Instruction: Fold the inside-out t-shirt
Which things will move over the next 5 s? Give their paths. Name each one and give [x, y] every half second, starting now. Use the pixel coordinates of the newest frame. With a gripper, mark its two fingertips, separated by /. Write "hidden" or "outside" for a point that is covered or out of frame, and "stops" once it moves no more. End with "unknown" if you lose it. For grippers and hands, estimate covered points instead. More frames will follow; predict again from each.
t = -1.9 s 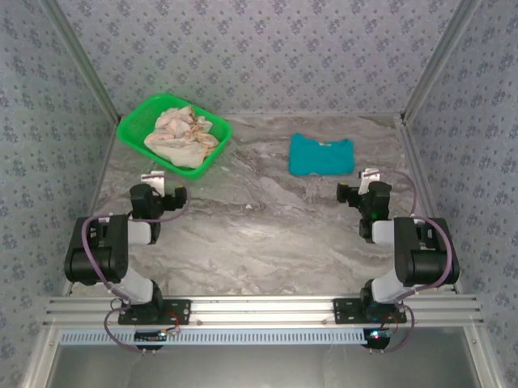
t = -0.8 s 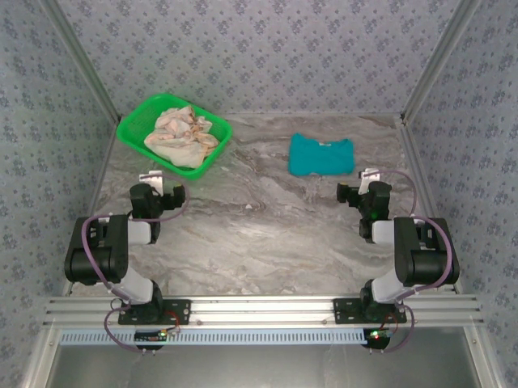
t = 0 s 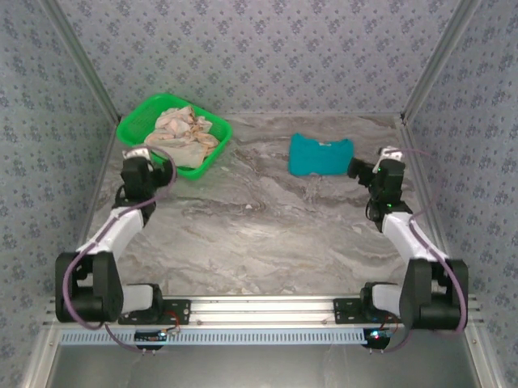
peach patterned t-shirt: [181, 137] [181, 137] [181, 137] [232, 123] [285, 163] [319, 234] [318, 233] [310, 234] [293, 241] [280, 225] [275, 215]
robot's left gripper: [138, 171]/[167, 164] [180, 144]/[204, 138] [182, 128]/[206, 124] [198, 108]/[198, 107] [234, 158]/[258, 164] [232, 199]/[251, 199] [271, 193]/[289, 193] [247, 205]/[248, 205] [209, 226]/[232, 223] [216, 223]/[216, 223] [191, 168]/[192, 168]
robot's right gripper: [358, 161]/[386, 169] [335, 174]/[362, 181] [325, 174]/[352, 179] [334, 171]/[360, 177] [329, 167]/[357, 170] [315, 211]/[338, 213] [319, 214]/[320, 215] [331, 211]/[339, 212] [264, 252]/[279, 245] [265, 265]/[265, 265] [358, 196]/[358, 196]

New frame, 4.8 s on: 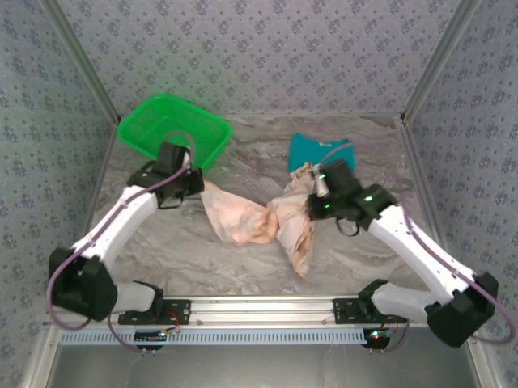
peach patterned t-shirt: [272, 216] [279, 215] [283, 214] [284, 214] [283, 211] [273, 202] [262, 195] [257, 197] [251, 206] [254, 212] [261, 216]
robot's left gripper: [201, 185]/[201, 185] [187, 187]/[193, 186] [215, 207]/[232, 206] [250, 190]/[265, 191] [256, 177]/[257, 177] [243, 144]/[244, 144] [232, 143]/[232, 143] [233, 140]/[237, 140] [207, 162]/[223, 162] [186, 218]/[212, 216] [209, 213]/[209, 213]
robot's right gripper: [309, 207]/[310, 207] [360, 210]/[367, 214] [309, 198]/[322, 198] [336, 208]/[349, 213] [357, 219]/[367, 223] [369, 204]/[372, 206] [324, 215]/[336, 218] [320, 211]/[320, 211] [277, 284]/[278, 284] [263, 272]/[274, 262] [277, 262]/[277, 262]

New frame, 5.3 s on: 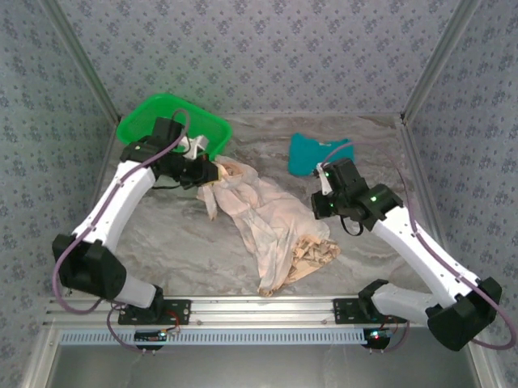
peach patterned t-shirt: [268, 220] [251, 217] [252, 217] [262, 212] [271, 177] [255, 168] [240, 212] stops
robot's left gripper: [219, 179]/[219, 179] [184, 212]/[190, 197] [186, 252]/[200, 237] [193, 213]/[193, 212] [183, 110]/[184, 110] [148, 98]/[148, 98] [188, 152]/[188, 152] [185, 159]/[185, 159] stops
robot's right gripper: [314, 204]/[316, 203] [259, 292]/[268, 278] [275, 274]/[276, 274] [320, 217]/[321, 217] [363, 142]/[364, 142] [352, 168]/[352, 168] [324, 199]/[325, 199] [316, 206]/[329, 207] [311, 227]/[321, 233] [308, 227]/[319, 236] [312, 226]/[319, 232]

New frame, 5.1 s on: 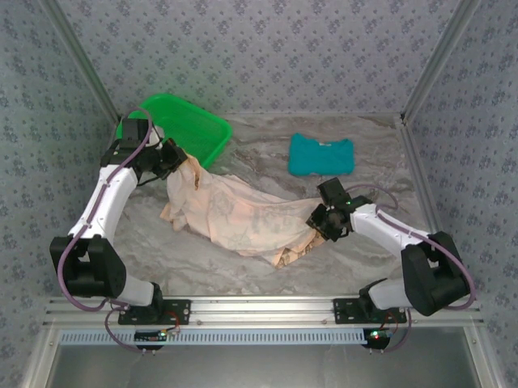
peach patterned t-shirt: [240, 213] [245, 213] [254, 213] [256, 215] [257, 215] [257, 215] [261, 187] [251, 149] [234, 173] [256, 213] [275, 217]
robot's left gripper: [186, 159]/[186, 159] [186, 159]/[186, 159] [191, 160]/[192, 160] [190, 179]/[191, 179] [190, 179]/[190, 178] [189, 174]/[189, 173] [180, 140]/[180, 140] [129, 76]/[130, 76] [125, 32]/[126, 32] [268, 115]/[269, 115] [283, 137]/[296, 139]
robot's right gripper: [311, 226]/[318, 232] [318, 226]/[319, 226] [340, 222]/[345, 227] [330, 225]/[340, 234] [335, 213]/[340, 219] [333, 216]/[339, 225] [358, 170]/[358, 171] [397, 116]/[398, 116] [383, 132]/[383, 132] [374, 203]/[374, 203] [377, 218]/[378, 218]

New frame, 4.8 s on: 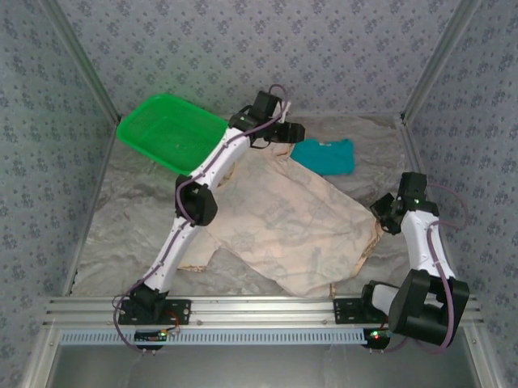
peach patterned t-shirt: [275, 217] [275, 217] [263, 218] [251, 220] [242, 221] [242, 221] [242, 221] [244, 221] stops
robot's left gripper: [287, 136]/[301, 136] [283, 202]/[295, 209] [205, 220]/[213, 218] [190, 209]/[191, 209] [167, 195]/[174, 192] [241, 207]/[256, 211] [295, 237]/[307, 250] [313, 238]/[324, 256] [312, 245]/[317, 253] [301, 226]/[301, 226] [277, 212]/[278, 212]
robot's right gripper: [377, 214]/[378, 215] [385, 217]/[387, 220] [306, 174]/[318, 175] [274, 211]/[283, 210] [247, 211]/[258, 210] [333, 229]/[347, 238] [339, 251]/[342, 253] [336, 231]/[336, 232] [341, 222]/[342, 222] [337, 211]/[338, 212] [306, 218]/[317, 222]

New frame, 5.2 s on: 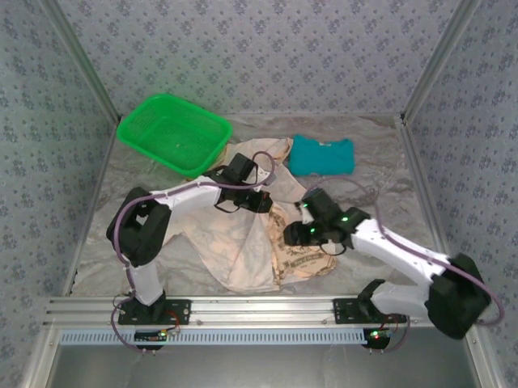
peach patterned t-shirt: [245, 217] [243, 217] [247, 212] [279, 206] [278, 219] [278, 219] [278, 220] [277, 221] [276, 222] [279, 222] [282, 221]
robot's left gripper: [271, 208]/[271, 208] [259, 205]/[259, 205] [248, 198]/[249, 198] [222, 193]/[222, 193] [216, 219]/[228, 219] [263, 215]/[276, 218] [260, 188]/[261, 188] [224, 230]/[233, 228] [247, 221]/[261, 224] [253, 214]/[253, 214] [257, 200]/[257, 201]
robot's right gripper: [286, 239]/[298, 238] [274, 245]/[284, 240] [291, 219]/[291, 218] [348, 179]/[348, 179] [327, 216]/[337, 217] [293, 222]/[303, 221] [317, 193]/[318, 193] [334, 224]/[338, 225] [282, 222]/[292, 218] [300, 209]/[300, 209] [329, 185]/[329, 185]

